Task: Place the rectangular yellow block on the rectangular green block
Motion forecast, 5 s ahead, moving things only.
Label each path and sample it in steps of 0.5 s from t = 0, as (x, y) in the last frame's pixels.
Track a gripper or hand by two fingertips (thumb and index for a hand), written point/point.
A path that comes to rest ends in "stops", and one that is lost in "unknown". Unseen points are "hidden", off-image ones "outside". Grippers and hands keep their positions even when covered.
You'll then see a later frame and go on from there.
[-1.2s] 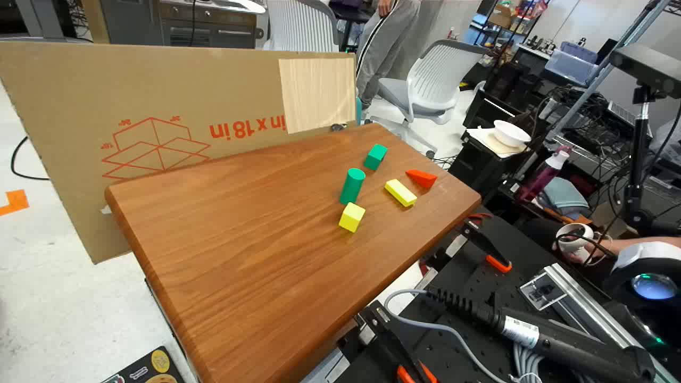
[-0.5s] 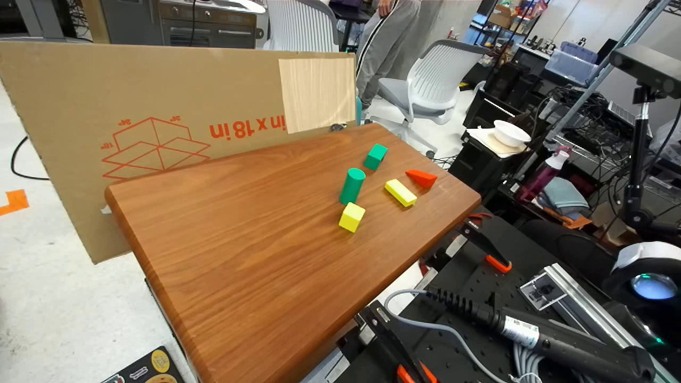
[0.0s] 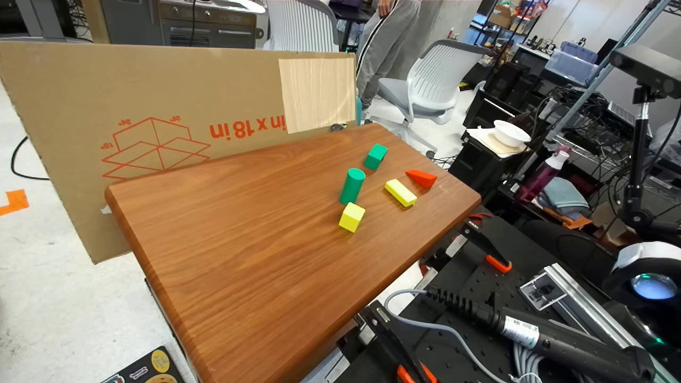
rectangular yellow block: (400, 193) (400, 193) (400, 193) (400, 193) (400, 193) (400, 193) (400, 193) (400, 193) (401, 193) (405, 171) (408, 150)
human hand holding controller: outside outside (647, 156)/(634, 164) (610, 170)/(594, 178) (599, 169)/(582, 176) (589, 167)/(569, 175) (576, 167)/(558, 175) (568, 169)/(551, 178) (564, 173)/(547, 183) (591, 152)/(573, 161) (619, 131)/(599, 139)
gripper: outside (666, 49)/outside (546, 173)/(496, 173) (496, 208)/(450, 214) (466, 214)/(426, 223) (456, 195)/(421, 209) (444, 187)/(411, 202) (431, 187)/(400, 202) (411, 190)/(392, 200) (407, 188)/(395, 195) (412, 153)/(398, 157)

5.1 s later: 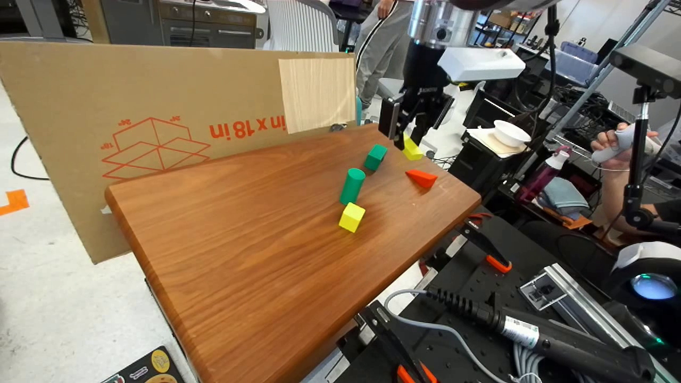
rectangular yellow block: (409, 147) (402, 142) (400, 147) (399, 151) (397, 148) (391, 138) (383, 138) (379, 135) (379, 142) (376, 149) (375, 150)
human hand holding controller: (623, 128)/(602, 136) (588, 131)/(570, 142) (571, 135)/(554, 147) (565, 130)/(548, 141) (556, 128)/(540, 138) (546, 126)/(532, 137) (545, 124)/(531, 134) (546, 130)/(531, 140) (539, 137)/(526, 146) (555, 126)/(540, 139) (623, 117)/(601, 131)
gripper: (412, 148)/(398, 152) (406, 144)/(391, 147) (404, 149)/(388, 151) (406, 161)/(390, 162) (403, 153)/(387, 153) (399, 141)/(383, 141) (388, 143)/(373, 143) (385, 139)/(370, 139) (386, 145)/(371, 146) (382, 152)/(365, 154) (392, 130)/(354, 130)

